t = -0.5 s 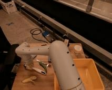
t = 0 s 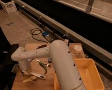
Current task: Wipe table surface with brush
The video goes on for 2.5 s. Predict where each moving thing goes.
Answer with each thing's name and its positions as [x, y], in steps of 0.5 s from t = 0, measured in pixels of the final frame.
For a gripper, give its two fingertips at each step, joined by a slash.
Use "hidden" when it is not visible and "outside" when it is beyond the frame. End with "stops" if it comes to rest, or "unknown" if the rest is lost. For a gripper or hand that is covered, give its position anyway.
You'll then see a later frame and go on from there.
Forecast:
white dish brush: [35, 75] [41, 73] [41, 70] [37, 69] [40, 74] [44, 70]
robot's right gripper: [30, 75]/[29, 76] [37, 75]/[36, 75] [38, 68]/[37, 69] [33, 69]/[32, 69] [35, 73]/[34, 73] [39, 70]/[39, 71]

